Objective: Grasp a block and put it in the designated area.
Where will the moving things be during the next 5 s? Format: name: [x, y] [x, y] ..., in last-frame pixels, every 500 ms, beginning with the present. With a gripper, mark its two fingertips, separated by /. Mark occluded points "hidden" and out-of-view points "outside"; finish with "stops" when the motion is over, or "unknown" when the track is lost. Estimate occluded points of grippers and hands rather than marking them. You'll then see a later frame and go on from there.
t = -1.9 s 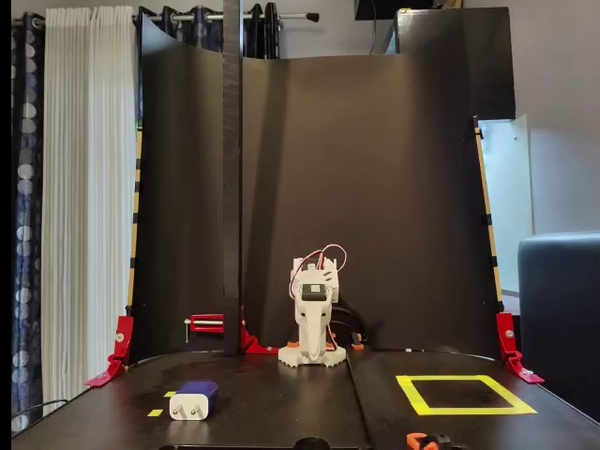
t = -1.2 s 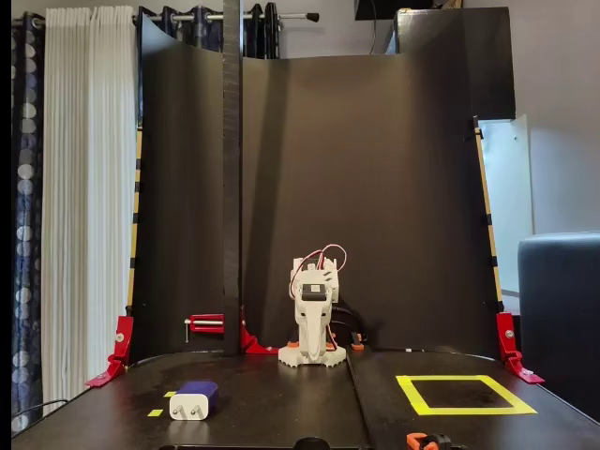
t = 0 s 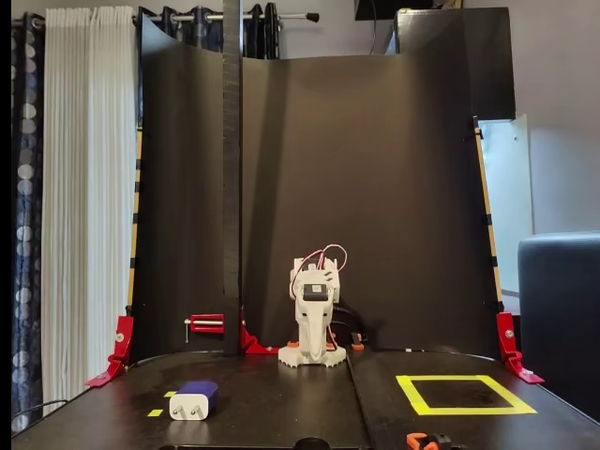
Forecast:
gripper: [321, 361]/[321, 361] [320, 362]/[320, 361] [310, 352]/[310, 352] [294, 313]/[294, 313] [269, 324]/[269, 324] [239, 327]/[239, 327] [198, 348]/[198, 348] [169, 370]/[169, 370] [166, 379]/[194, 381] [171, 386]/[204, 388] [178, 399]/[216, 399]

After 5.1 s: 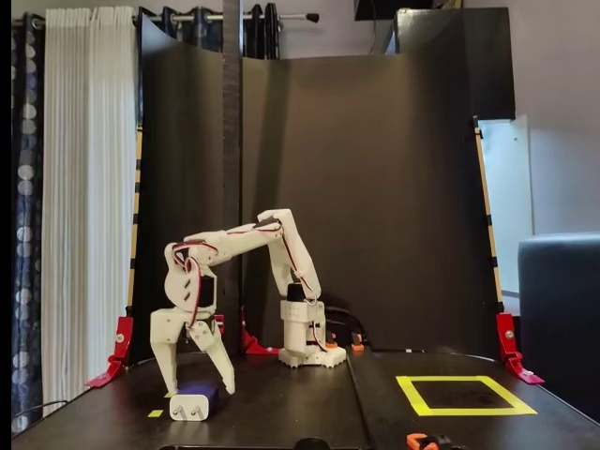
blue and white charger: [194, 400] [194, 400] [192, 399] [198, 390] [215, 356] [256, 356] [340, 352] [401, 352] [435, 351] [450, 353] [451, 371]
gripper: [179, 403]/[218, 403] [178, 417]/[218, 416] [178, 419]/[208, 418] [183, 404]/[214, 404] [202, 371]/[232, 370] [244, 370]/[275, 371] [327, 366]/[358, 366] [387, 368]/[418, 368] [428, 361]/[456, 360] [440, 360]/[467, 359] [437, 383]/[464, 384]

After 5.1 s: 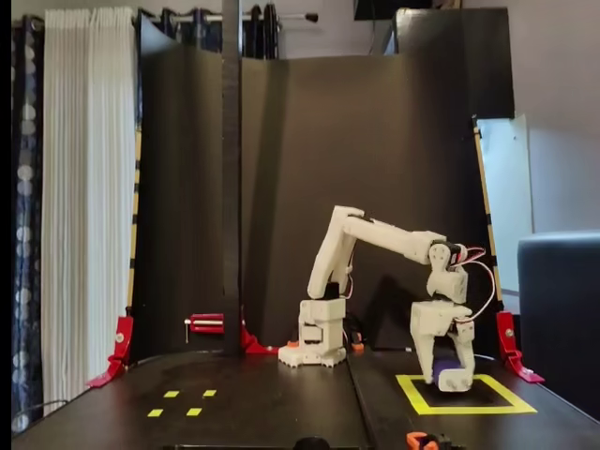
gripper: [437, 387]/[464, 388] [437, 397]/[464, 398] [437, 398]/[470, 399] [435, 395]/[479, 398] [425, 344]/[468, 344] [420, 331]/[453, 330] [418, 331]/[419, 331] [395, 326]/[396, 326] [348, 293]/[348, 293] [328, 262]/[328, 262] [319, 252]/[319, 251]

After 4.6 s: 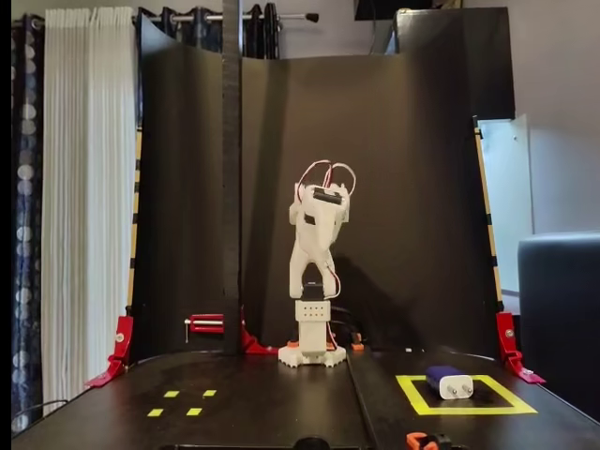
gripper: [325, 257]/[326, 257] [318, 253]/[318, 253] [317, 279]/[317, 279] [316, 308]/[316, 307] [317, 333]/[317, 333] [317, 352]/[317, 352] [317, 361]/[317, 361] stops

